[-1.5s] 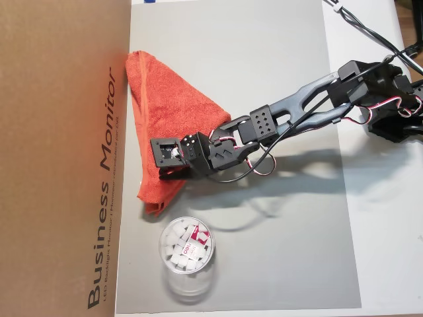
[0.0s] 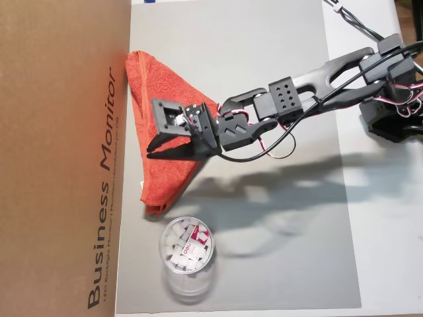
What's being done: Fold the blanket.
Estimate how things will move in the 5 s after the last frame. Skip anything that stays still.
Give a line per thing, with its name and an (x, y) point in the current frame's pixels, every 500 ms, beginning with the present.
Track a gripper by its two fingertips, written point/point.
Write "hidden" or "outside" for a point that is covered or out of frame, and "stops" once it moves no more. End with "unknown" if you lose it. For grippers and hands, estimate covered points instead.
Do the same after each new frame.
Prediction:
gripper: (144, 154)/(144, 154) (166, 87)/(166, 87) (201, 47)/(201, 47) (216, 38)/(216, 38) (230, 44)/(230, 44) (243, 57)/(243, 57) (263, 69)/(263, 69) (272, 77)/(272, 77) (279, 88)/(279, 88) (282, 94)/(282, 94) (283, 99)/(283, 99)

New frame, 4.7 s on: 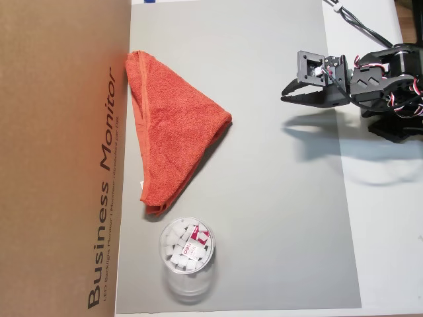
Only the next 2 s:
gripper: (282, 95)/(282, 95) (287, 102)/(287, 102) (306, 113)/(306, 113) (313, 114)/(313, 114) (313, 114)/(313, 114)

